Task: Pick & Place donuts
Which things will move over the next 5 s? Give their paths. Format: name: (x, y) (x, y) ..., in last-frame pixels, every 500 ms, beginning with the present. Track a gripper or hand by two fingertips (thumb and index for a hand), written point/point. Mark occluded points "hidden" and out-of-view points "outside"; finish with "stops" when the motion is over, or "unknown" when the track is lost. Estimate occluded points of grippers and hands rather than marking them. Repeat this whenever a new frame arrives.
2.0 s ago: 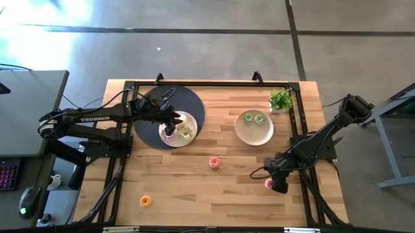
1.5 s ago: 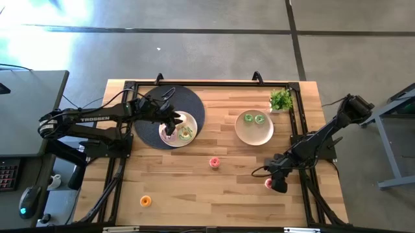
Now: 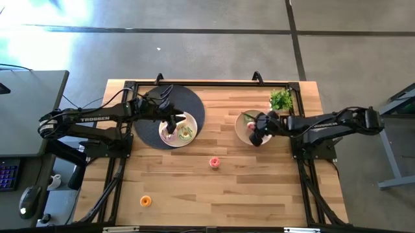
robot's left gripper: (184, 113)/(186, 118) (185, 116)/(186, 121) (180, 151)/(178, 157) (164, 170)/(163, 176) (160, 171)/(159, 177) (159, 170)/(158, 176) (160, 169)/(159, 175) (161, 168)/(160, 174) (161, 168)/(160, 174) (159, 170)/(158, 177) (148, 193)/(146, 199)
robot's right gripper: (252, 129)/(254, 126) (240, 125)/(242, 120) (221, 147)/(222, 142) (214, 157)/(214, 152) (216, 161)/(216, 156) (217, 165)/(217, 160) (223, 152)/(223, 152) (246, 125)/(246, 125) (246, 130)/(247, 128) (244, 128)/(246, 124) (243, 122)/(245, 118)

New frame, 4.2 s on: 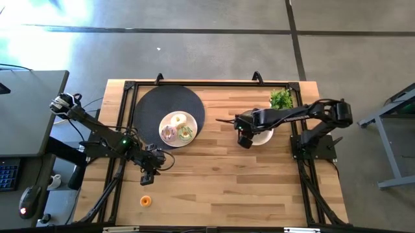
small yellow-orange donut: (146, 201) (146, 201) (147, 200) (147, 199) hidden (212, 109) (215, 104) (216, 104) (216, 104) (220, 109) hidden
robot's left gripper: (161, 168)/(160, 174) (158, 181)/(156, 187) (148, 196)/(146, 203) (154, 193)/(154, 194) (196, 128)/(196, 129) (211, 105)/(211, 106) (214, 103)/(214, 103) (214, 102)/(215, 103) (215, 103)/(215, 103) (213, 100)/(216, 105) (212, 100)/(216, 107)
robot's right gripper: (245, 132)/(247, 128) (244, 123)/(246, 119) (242, 122)/(245, 118) (236, 121)/(238, 116) (226, 125)/(226, 120) (222, 108)/(224, 103) (219, 110)/(221, 105) (217, 106)/(218, 102) (218, 104)/(218, 104) (221, 107)/(221, 107) (247, 117)/(247, 117)

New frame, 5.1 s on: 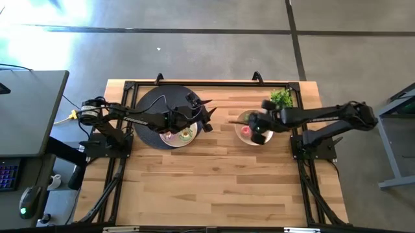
robot's left gripper: (212, 100)/(216, 107) (212, 100)/(216, 107) (212, 100)/(216, 107) (212, 100)/(216, 107) (212, 100)/(216, 107) (199, 98)/(203, 105) (163, 98)/(167, 104) (152, 108)/(154, 114) (161, 117)/(162, 123) (164, 122)/(165, 128) (164, 122)/(165, 129)
robot's right gripper: (253, 120)/(253, 120) (265, 126)/(265, 126) (264, 129)/(264, 128) (264, 133)/(265, 129) (260, 137)/(262, 133) (262, 124)/(264, 119) (268, 115)/(271, 111) (258, 127)/(259, 122) (263, 126)/(264, 121) (260, 130)/(260, 125) (258, 132)/(259, 127)

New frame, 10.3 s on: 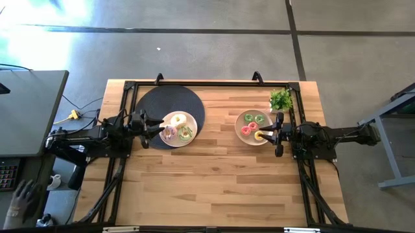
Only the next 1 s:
gloved human hand: (14, 194)/(24, 181) (18, 199)/(29, 188) (18, 199)/(29, 188)

